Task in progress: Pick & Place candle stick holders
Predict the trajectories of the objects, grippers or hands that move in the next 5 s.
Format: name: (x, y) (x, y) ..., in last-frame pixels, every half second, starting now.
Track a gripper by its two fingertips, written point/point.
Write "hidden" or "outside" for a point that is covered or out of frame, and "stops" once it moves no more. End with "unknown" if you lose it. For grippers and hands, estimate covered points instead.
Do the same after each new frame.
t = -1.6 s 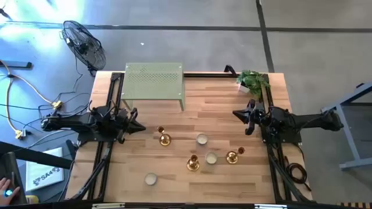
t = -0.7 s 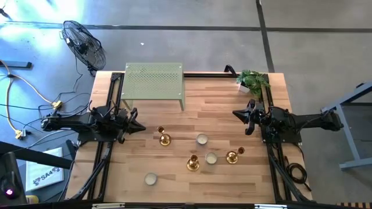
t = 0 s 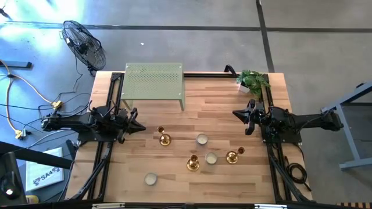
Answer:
robot's left gripper: (146, 130)/(146, 130) (146, 130)/(146, 130) (146, 130)/(146, 130) (146, 129)/(146, 129) (145, 129)/(145, 129) (143, 124)/(143, 124) (141, 119)/(141, 119) (140, 105)/(138, 109) (147, 105)/(147, 114) (155, 120)/(154, 128) (157, 128)/(155, 136)
robot's right gripper: (232, 112)/(232, 112) (232, 112)/(232, 112) (232, 112)/(232, 112) (232, 112)/(232, 112) (234, 111)/(234, 111) (236, 106)/(237, 104) (242, 100)/(244, 95) stops

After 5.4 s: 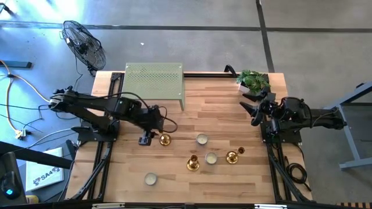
tall brass candlestick holder: (164, 136) (164, 136) (164, 136) (163, 133) (163, 130) stops
robot's left gripper: (161, 126)/(159, 134) (163, 127)/(161, 135) (163, 125)/(162, 134) (163, 126)/(162, 131) (162, 127)/(162, 128) (162, 128)/(162, 129) (158, 125)/(158, 127) (158, 119)/(160, 127) (165, 116)/(165, 126) stops

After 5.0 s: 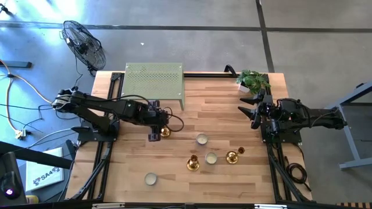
tall brass candlestick holder: (163, 128) (163, 127) (166, 122) (160, 100) (146, 69) (133, 57) (133, 56) (135, 57) (132, 64) stops
robot's left gripper: (164, 118)/(164, 127) (163, 119)/(163, 124) (163, 115)/(164, 120) (149, 91)/(151, 97) (131, 62)/(136, 67) (116, 45)/(122, 49) (118, 43)/(123, 45) (122, 43)/(127, 46) (123, 53)/(128, 55) (123, 53)/(127, 55) (124, 54)/(130, 57)
robot's right gripper: (237, 107)/(239, 99) (237, 107)/(239, 99) (238, 106)/(240, 98) (244, 99)/(244, 92) (243, 100)/(244, 93) (242, 100)/(243, 93) (240, 101)/(242, 94) stops

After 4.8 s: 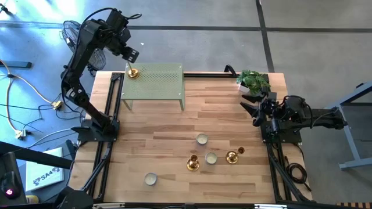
robot's left gripper: (123, 53)/(129, 57) (121, 52)/(128, 56) (119, 46)/(126, 50) (117, 48)/(122, 53) (106, 59)/(110, 64) (103, 61)/(107, 65) (103, 64)/(107, 69) (106, 69)/(109, 74) stops
robot's right gripper: (240, 103)/(241, 96) (239, 104)/(240, 97) (239, 104)/(240, 97) (239, 102)/(241, 96) (244, 97)/(245, 90) (245, 99)/(245, 91) (245, 103)/(245, 91) (233, 119)/(233, 105) (221, 122)/(224, 110) (215, 131)/(223, 122) (199, 136)/(209, 130)

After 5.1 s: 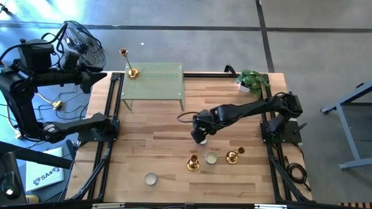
robot's left gripper: (104, 70)/(108, 74) (101, 75)/(104, 80) (100, 76)/(103, 81) stops
robot's right gripper: (199, 137)/(209, 131) (197, 136)/(208, 131) (197, 139)/(208, 134) (196, 141)/(206, 136) (196, 141)/(206, 135) (197, 144)/(207, 138) (196, 144)/(205, 138) (190, 146)/(199, 139) (190, 148)/(199, 141) stops

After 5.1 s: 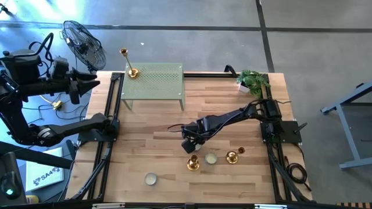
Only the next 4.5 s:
white candle in glass cup: (196, 145) (198, 144) (201, 142) (201, 142) (201, 134) (195, 110) (190, 93) (186, 93) (183, 100) (183, 104)
robot's left gripper: (99, 77)/(101, 82) (99, 77)/(101, 82) (98, 77)/(101, 82) (99, 77)/(101, 82) (98, 77)/(101, 82) (98, 76)/(101, 81) (95, 75)/(98, 80) (113, 78)/(116, 82) (131, 80)/(130, 84) (140, 81)/(139, 89)
robot's right gripper: (190, 149)/(199, 143) (193, 149)/(202, 143) (196, 147)/(206, 141) (197, 147)/(206, 142) (199, 142)/(207, 135) (194, 119)/(201, 109) (187, 97)/(193, 87) (183, 101)/(187, 91) (183, 109)/(186, 97) (183, 114)/(185, 102)

